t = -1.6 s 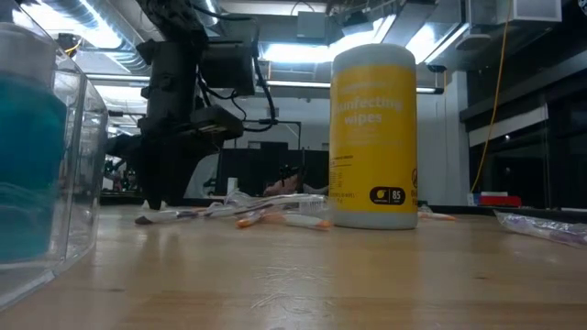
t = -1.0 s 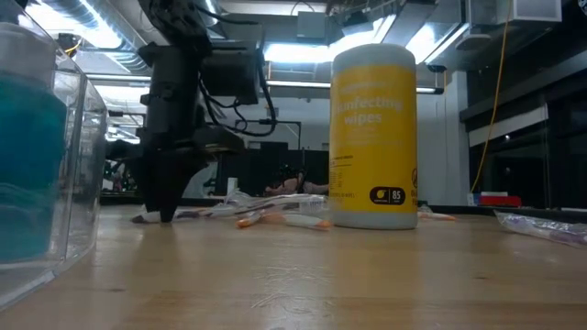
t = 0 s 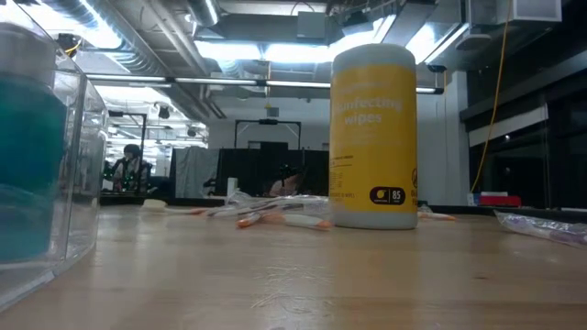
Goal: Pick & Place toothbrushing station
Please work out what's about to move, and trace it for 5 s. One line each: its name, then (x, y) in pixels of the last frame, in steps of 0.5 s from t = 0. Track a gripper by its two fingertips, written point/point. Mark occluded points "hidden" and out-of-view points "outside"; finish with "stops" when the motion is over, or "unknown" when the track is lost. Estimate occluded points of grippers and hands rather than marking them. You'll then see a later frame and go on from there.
left gripper: outside outside outside outside outside outside outside (83, 48)/(94, 41) (89, 70)/(95, 65) (94, 85)/(97, 81) (95, 85)/(98, 81)

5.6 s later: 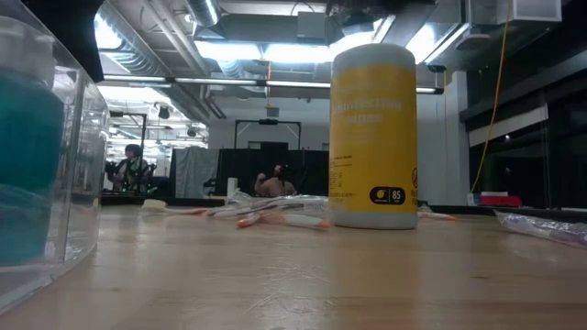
wrapped toothbrush with purple bristles: (545, 229) (545, 229) (545, 229) (545, 229) (545, 229) (545, 233) (542, 244) (539, 255) (535, 258) (529, 257) (537, 258)
left gripper: (97, 84)/(103, 79) (99, 82)/(114, 72) (102, 64)/(116, 51) (107, 52)/(120, 37) (110, 52)/(122, 36) (109, 48)/(122, 32) stops
right gripper: outside outside outside outside outside (530, 232)/(571, 229) outside outside (491, 250)/(550, 238) (439, 241)/(483, 249) (432, 240)/(463, 262)

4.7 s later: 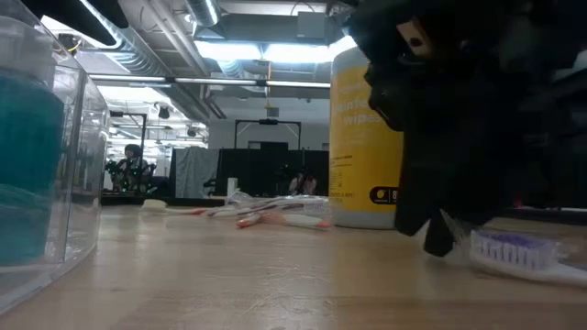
wrapped toothbrush with purple bristles: (526, 256) (545, 259) (554, 259) (554, 259) (554, 259) (557, 266) (543, 231) (313, 23) hidden hidden hidden
left gripper: (115, 46)/(127, 27) (111, 47)/(124, 29) (111, 47)/(124, 29) (117, 45)/(129, 27) (119, 44)/(131, 27) (116, 45)/(129, 27) (116, 46)/(128, 27) (113, 47)/(126, 29) (114, 56)/(127, 41) (116, 66)/(128, 52) (117, 74)/(129, 62)
right gripper: (405, 235)/(437, 256) (449, 243)/(480, 267) (450, 213)/(483, 240) (541, 197)/(573, 207) (530, 225)/(562, 246) (505, 267)/(518, 271) (468, 235)/(478, 238) outside outside outside outside

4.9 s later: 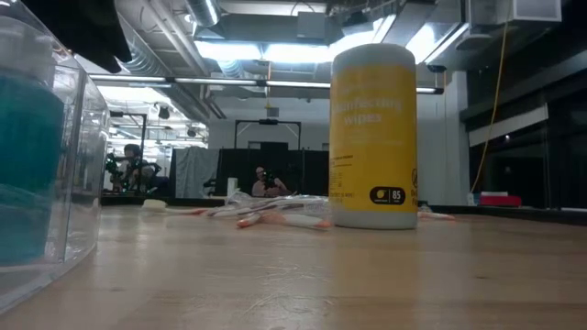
left gripper: (117, 73)/(129, 61) (116, 76)/(129, 64) (116, 77)/(129, 65) (116, 75)/(129, 63) (133, 92)/(146, 81) (181, 128)/(190, 121) (228, 163)/(234, 160) (272, 182)/(279, 179) (266, 195)/(275, 192) (267, 201)/(283, 198) (267, 203)/(281, 201)

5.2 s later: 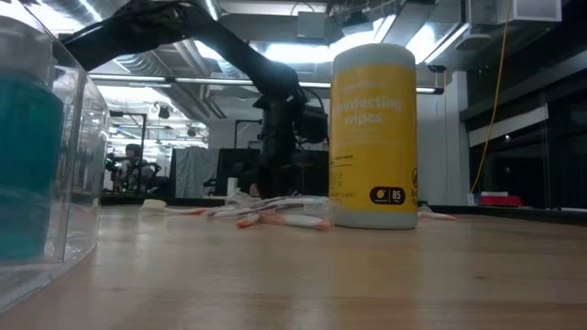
blue mouthwash bottle: (27, 145) (27, 145) (27, 145) (27, 145) (27, 145) (27, 145) (27, 145) (21, 146) (14, 147) stops
wrapped white toothbrush: (268, 201) (262, 197) (251, 144) hidden hidden hidden hidden hidden hidden hidden hidden
left gripper: (266, 204)/(280, 202) (274, 202)/(281, 199) (283, 151)/(287, 147) outside outside outside outside outside outside outside outside

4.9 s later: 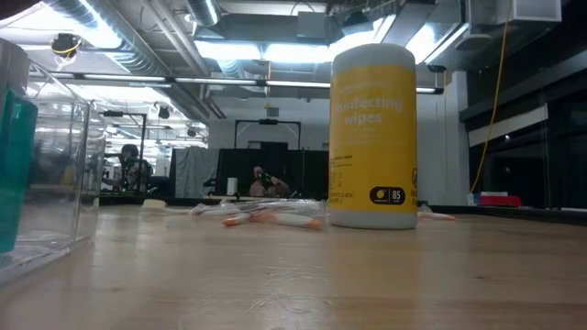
wrapped orange and white toothbrush: (286, 219) (286, 219) (286, 219) (286, 219) (286, 219) (286, 219) (286, 219) (286, 219) (287, 219) (288, 219) (263, 220)
left gripper: outside outside (260, 82)/(266, 80) (274, 146)/(280, 144) (266, 167)/(275, 164) (250, 171)/(266, 169) (234, 176)/(258, 173) (227, 184)/(255, 181) (234, 197)/(260, 192) (240, 210)/(266, 204) (238, 208)/(242, 205)

